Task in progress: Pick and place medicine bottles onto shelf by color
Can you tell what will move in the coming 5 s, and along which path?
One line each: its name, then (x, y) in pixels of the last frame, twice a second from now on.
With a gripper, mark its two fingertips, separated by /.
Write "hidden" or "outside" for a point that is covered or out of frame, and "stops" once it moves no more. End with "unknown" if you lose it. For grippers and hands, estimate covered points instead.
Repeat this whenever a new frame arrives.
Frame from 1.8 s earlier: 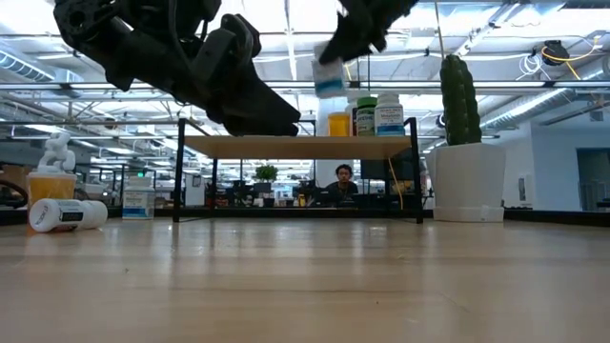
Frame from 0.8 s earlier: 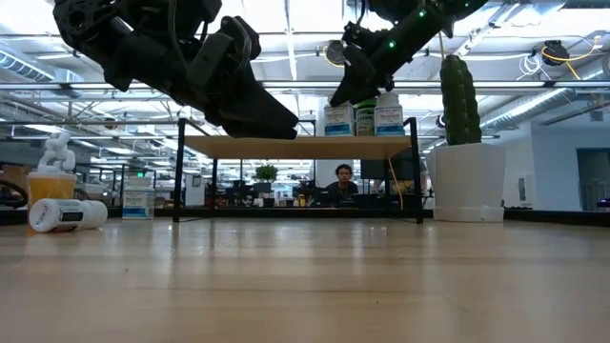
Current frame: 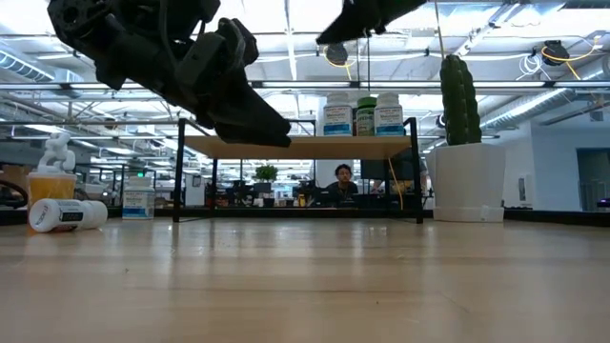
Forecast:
robot's left gripper: (290, 143)/(290, 130) (268, 141)/(266, 122) (245, 153)/(244, 138) (237, 167)/(232, 161) (198, 125)/(189, 119) (144, 126)/(153, 122) (156, 124)/(164, 124) (140, 145)/(151, 152) (137, 171)/(152, 177) (137, 180)/(150, 184) (135, 174)/(146, 177)
robot's right gripper: (317, 40)/(324, 40) (303, 25)/(309, 30) (285, 24)/(285, 33) (227, 57)/(234, 64) (207, 137)/(222, 146) (201, 131)/(220, 158) (198, 112)/(217, 140) (198, 114)/(216, 139) (200, 123)/(217, 145) (201, 128)/(218, 148) (201, 129)/(218, 150)

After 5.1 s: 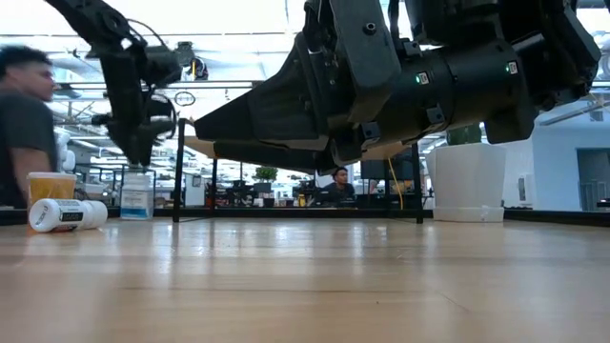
white bottle with teal-striped label: (136, 196) (143, 198) (143, 198) (142, 198) (140, 197) (137, 198) (135, 197) (128, 185) hidden hidden hidden
robot's left gripper: (137, 164)/(146, 167) (160, 131)/(165, 132) (141, 165)/(159, 169) (137, 179)/(151, 183) (142, 178)/(151, 181) (137, 179)/(152, 183) (133, 181)/(145, 183) (127, 168)/(138, 170) (176, 87)/(188, 85) (264, 91)/(277, 88) (290, 113)/(303, 109)
robot's right gripper: (201, 132)/(219, 152) (201, 131)/(219, 152) (201, 132)/(219, 153) (201, 132)/(219, 153) (201, 133)/(219, 154) (202, 134)/(219, 155) (202, 135)/(219, 155) (202, 135)/(219, 155) (202, 135)/(219, 155) (199, 132)/(216, 153) (206, 164)/(222, 180)

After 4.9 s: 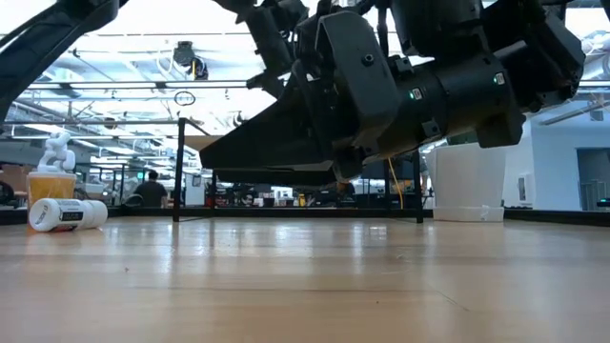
robot's left gripper: (292, 110)/(304, 106) (288, 114)/(300, 111) (284, 119)/(301, 116) (281, 94)/(295, 90) (254, 50)/(258, 47) (277, 94)/(274, 104) (241, 131)/(247, 130) (223, 108)/(230, 106) (198, 118)/(205, 117) (196, 118)/(204, 115) (201, 112)/(208, 110)
robot's right gripper: (206, 162)/(222, 177) (206, 164)/(222, 180) (206, 164)/(222, 180) (210, 176)/(226, 189) (206, 161)/(221, 176) (256, 93)/(257, 107) (327, 9)/(339, 16) (299, 65)/(312, 70) (284, 98)/(299, 102) (280, 108)/(294, 112) (283, 122)/(295, 124)

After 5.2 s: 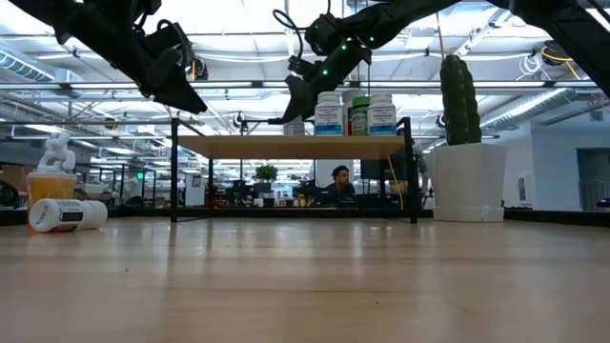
robot's left gripper: (201, 112)/(208, 110) (201, 112)/(207, 111) (201, 112)/(208, 110) (201, 112)/(207, 111) (200, 113)/(206, 112) (200, 113)/(207, 111) (201, 112)/(207, 111) (200, 113)/(207, 111) (202, 111)/(208, 109) (177, 109)/(183, 106) (97, 130)/(104, 123)
robot's right gripper: (286, 121)/(294, 122) (288, 117)/(291, 120) (289, 115)/(291, 118) (284, 106)/(289, 108) (291, 84)/(295, 84) (284, 113)/(285, 113) (290, 116)/(290, 116) (290, 94)/(290, 94) (293, 95)/(293, 95) (290, 85)/(290, 85) (295, 38)/(295, 38)

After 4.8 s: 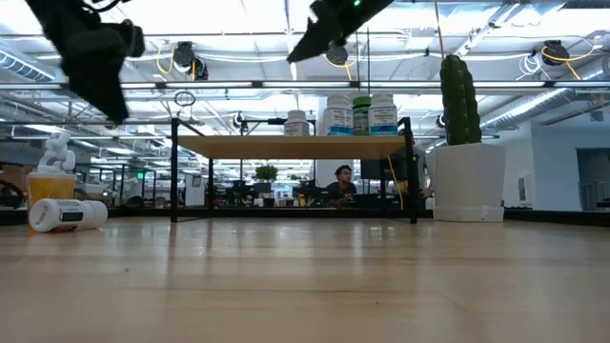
orange pill bottle: (51, 200) (51, 200) (51, 200) (50, 200) (47, 198) (109, 128) (234, 82) (286, 113) (284, 119) stops
white bottle with black and red label: (68, 214) (68, 214) (68, 214) (68, 214) (68, 214) (116, 215) (179, 215) (239, 215) (293, 215) (333, 214) (366, 214)
robot's left gripper: (124, 125)/(129, 119) (84, 150)/(89, 143) (66, 173)/(69, 168) (56, 187)/(60, 188) (49, 193)/(53, 195) (112, 129)/(116, 123) (235, 83)/(240, 77) (283, 113)/(292, 110) (281, 121)/(290, 117) (282, 130)/(293, 125) (260, 95)/(273, 86)
robot's right gripper: (289, 61)/(289, 61) (317, 8)/(314, 21) (351, 21)/(341, 48) (351, 22)/(342, 50) (351, 22)/(342, 50) (350, 26)/(341, 52) (350, 28)/(341, 53) (352, 54)/(344, 74) (353, 56)/(344, 76) (352, 52)/(343, 73) (343, 56)/(340, 73)

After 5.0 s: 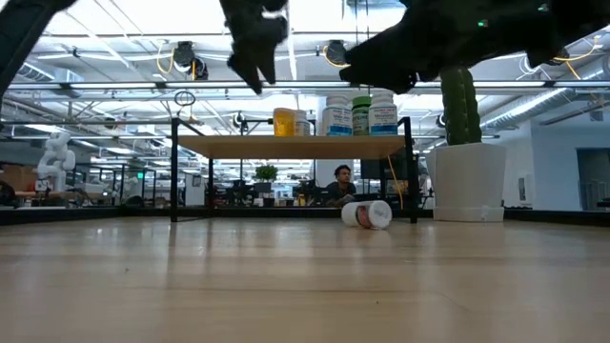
white bottle with black and red label: (366, 214) (391, 214) (403, 214) (415, 214) (415, 213) (412, 213) (410, 213) stops
robot's left gripper: (260, 95)/(273, 86) (240, 84)/(253, 81) (244, 125)/(256, 126) (255, 134)/(266, 133) (262, 138)/(273, 137) (263, 137)/(275, 136) (264, 136)/(275, 135) (259, 132)/(271, 130) (230, 96)/(239, 90) (218, 112)/(217, 104) (235, 108)/(232, 98)
robot's right gripper: (343, 56)/(340, 73) (301, 37)/(308, 43) (296, 62)/(296, 63) (278, 99)/(278, 99) (280, 106)/(280, 106) (279, 112)/(279, 112) (282, 107)/(282, 107) (287, 77)/(288, 77) (333, 31)/(335, 36) (400, 99)/(402, 104) (411, 161)/(419, 166)

